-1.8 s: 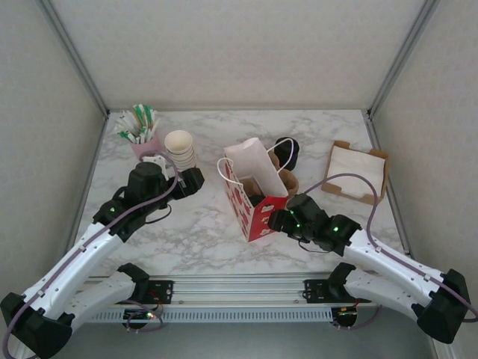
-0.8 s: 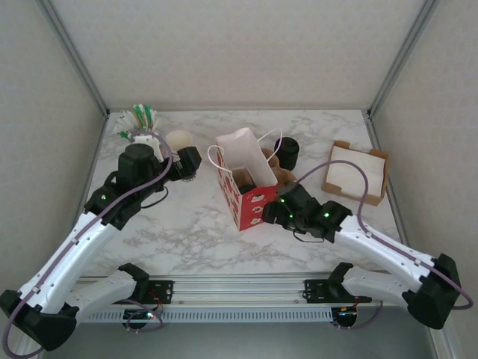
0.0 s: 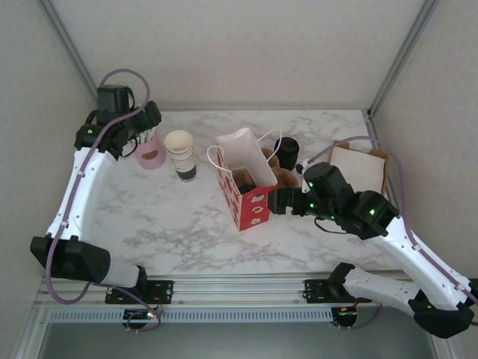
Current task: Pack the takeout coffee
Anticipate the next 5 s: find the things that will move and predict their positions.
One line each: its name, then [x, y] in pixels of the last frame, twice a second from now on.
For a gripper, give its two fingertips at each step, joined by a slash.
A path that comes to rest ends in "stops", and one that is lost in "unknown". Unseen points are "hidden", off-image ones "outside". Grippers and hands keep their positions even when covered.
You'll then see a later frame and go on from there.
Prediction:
robot's left gripper: [127, 121]/[152, 111] [136, 126]/[145, 122] [136, 124]/[144, 121] [152, 119]/[168, 115] [158, 118]/[168, 117] [156, 118]/[163, 117] [155, 117]/[158, 117] [144, 109]/[148, 109] [132, 91]/[138, 90] [126, 110]/[152, 104] [136, 123]/[157, 119]
robot's right gripper: [271, 197]/[299, 196] [264, 192]/[291, 188] stops

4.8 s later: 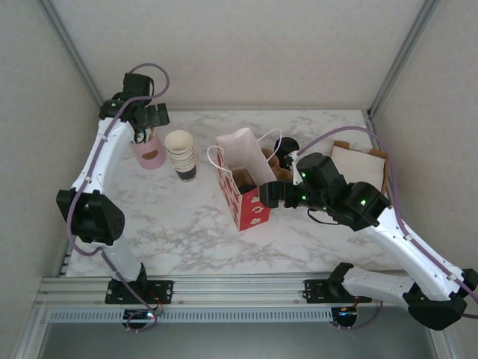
white wrapped straw: [141, 130] [141, 130] [141, 130] [140, 125] [137, 112] [149, 99] [180, 115] [193, 105] [187, 88] [242, 122] [242, 155]
robot's left gripper: [130, 122]/[159, 116] [141, 123]/[155, 121] [145, 122]/[148, 122] [139, 110]/[141, 110] [123, 85]/[126, 85] [131, 71]/[135, 69] [168, 72]/[170, 71] [181, 55]/[182, 55] [170, 37]/[172, 37] [246, 81]/[247, 81] [258, 125]/[259, 125]
robot's right gripper: [263, 191]/[291, 187] [263, 191]/[290, 187] [263, 191]/[290, 187] [262, 191]/[289, 187] [262, 191]/[289, 187] [262, 190]/[290, 187] [272, 187]/[301, 186] [276, 187]/[304, 188] [277, 190]/[305, 190] [279, 191]/[307, 192] [279, 193]/[308, 194]

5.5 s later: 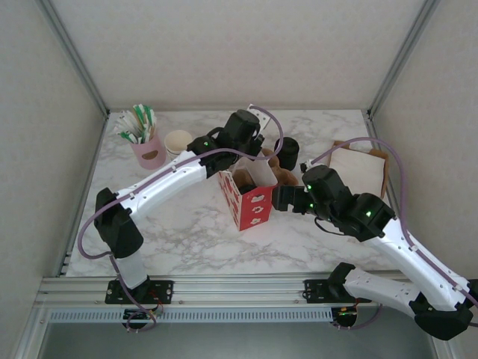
white paper napkin: [356, 172] [356, 172] [356, 172] [356, 172] [356, 172] [356, 172] [356, 172] [356, 172] [352, 172] [342, 172] [339, 172]
cardboard napkin tray: [356, 173] [356, 173] [356, 173] [356, 173] [356, 173] [356, 173] [356, 173] [356, 173] [352, 173] [342, 173] [339, 173]
robot's left gripper: [253, 132]/[256, 134] [246, 127]/[258, 134] [214, 112]/[244, 123] [174, 139]/[202, 145] [186, 155]/[212, 159] [204, 139]/[232, 146] [208, 133]/[236, 141] stops
robot's right gripper: [277, 193]/[306, 194] [276, 193]/[305, 193] [277, 193]/[306, 194] [294, 200]/[321, 205] [293, 205]/[323, 211] [322, 168]/[348, 184] [336, 164]/[357, 177] [343, 164]/[361, 172] [341, 168]/[357, 175] [331, 168]/[347, 174] [318, 167]/[337, 173]

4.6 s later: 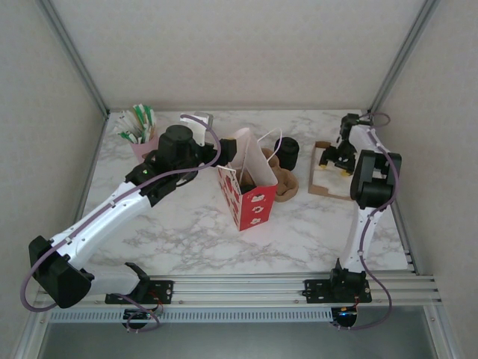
white paper napkin: [341, 172] [338, 172] [336, 171] [335, 171] [335, 170] [335, 169] [335, 168] [341, 153] [345, 138] [334, 131] [295, 126]
robot's left gripper: [205, 134]/[232, 139] [205, 134]/[232, 140] [205, 134]/[232, 140] [205, 134]/[233, 140] [206, 134]/[233, 140] [206, 134]/[233, 140] [206, 134]/[233, 140] [209, 130]/[235, 137] [246, 120]/[271, 132] [253, 129]/[277, 142] [203, 135]/[227, 147]
robot's right gripper: [324, 168]/[341, 173] [317, 166]/[337, 172] [319, 170]/[336, 175] [322, 169]/[335, 174] [325, 168]/[334, 171] [328, 166]/[335, 168] [332, 165]/[332, 165] [344, 151]/[344, 151] [355, 137]/[355, 137] [340, 136]/[340, 136] [298, 128]/[298, 128]

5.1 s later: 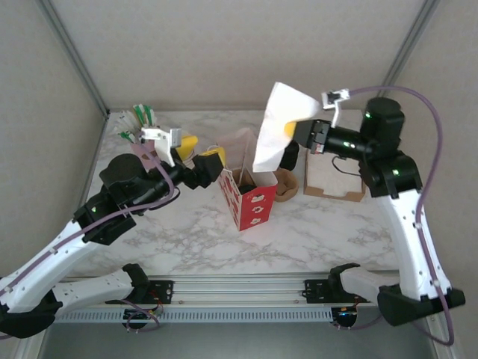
white paper napkin: [283, 125] [240, 135] [236, 143] [235, 150] [236, 158] [237, 162] [238, 165] [239, 167] stops
robot's left gripper: [197, 138]/[222, 149] [182, 142]/[208, 150] [185, 142]/[212, 150] [187, 142]/[214, 149] [187, 141]/[214, 149] [187, 142]/[214, 148] [186, 144]/[214, 150] [170, 143]/[199, 142] [164, 148]/[192, 144] [168, 158]/[195, 153] [173, 175]/[197, 169]
robot's right gripper: [286, 128]/[286, 128] [244, 133]/[244, 133] [242, 146]/[242, 146] [248, 137]/[248, 137] [248, 146]/[248, 146] [240, 165]/[240, 165] [238, 171]/[242, 168] [237, 161]/[249, 156] [239, 147]/[246, 145] [236, 154]/[241, 153] [246, 144]/[263, 142]

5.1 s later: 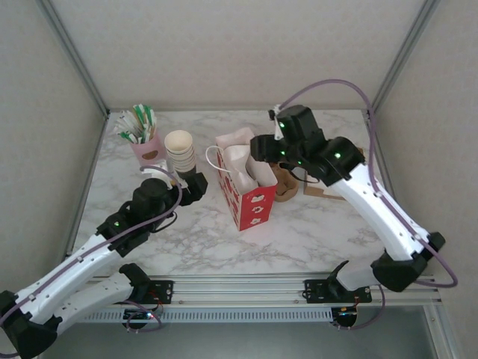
robot's left gripper: [178, 180]/[201, 174] [189, 184]/[211, 176] [190, 180]/[212, 172] [189, 178]/[211, 169] [175, 175]/[197, 165] [140, 177]/[164, 164] [111, 182]/[137, 168] [118, 186]/[143, 175] [124, 177]/[150, 169] stops
robot's right gripper: [256, 145]/[273, 144] [305, 169]/[320, 173] [275, 185]/[288, 187] [263, 195]/[276, 195] [277, 185]/[305, 185] [317, 176]/[348, 179] [335, 184]/[362, 194] [326, 180]/[352, 187] [310, 177]/[336, 177] [314, 171]/[339, 174] [314, 172]/[339, 174]

